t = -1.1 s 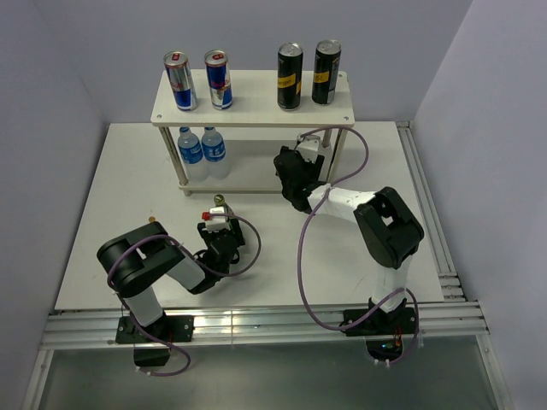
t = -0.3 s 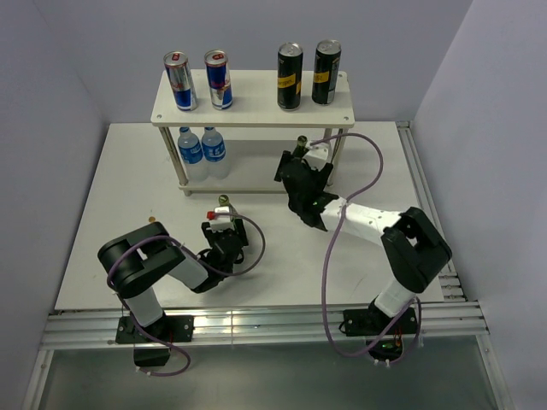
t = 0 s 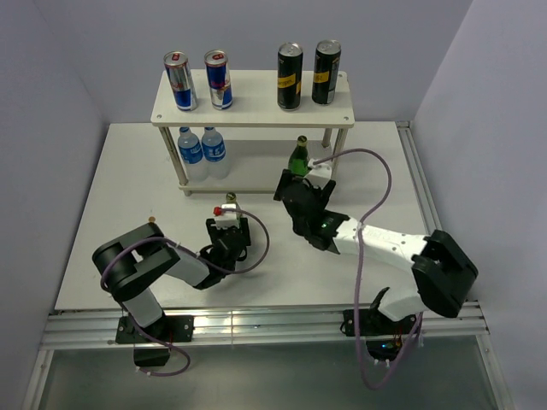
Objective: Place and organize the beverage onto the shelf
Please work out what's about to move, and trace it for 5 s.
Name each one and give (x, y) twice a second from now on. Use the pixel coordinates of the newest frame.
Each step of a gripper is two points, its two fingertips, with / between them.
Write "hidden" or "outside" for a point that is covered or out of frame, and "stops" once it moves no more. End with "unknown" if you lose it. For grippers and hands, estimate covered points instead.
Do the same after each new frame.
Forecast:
green glass bottle: (233, 217) (251, 188) (269, 159) (269, 155) (272, 158) stops
robot's left gripper: (224, 224)/(244, 223) (239, 198)/(260, 201) (257, 169)/(277, 171) (259, 167)/(279, 169) (265, 169)/(284, 171) (265, 169)/(290, 173) (261, 171)/(288, 175) (254, 191)/(282, 194) (232, 207)/(265, 208) (166, 188)/(201, 184) (154, 188)/(190, 183)
robot's right gripper: (284, 181)/(313, 188) (287, 219)/(317, 223) (294, 240)/(324, 243) (295, 244)/(325, 247) (295, 245)/(325, 247) (295, 245)/(325, 248) (295, 246)/(325, 248) (291, 248)/(321, 250) (263, 234)/(298, 231) (308, 193)/(348, 193) (314, 188)/(355, 187)

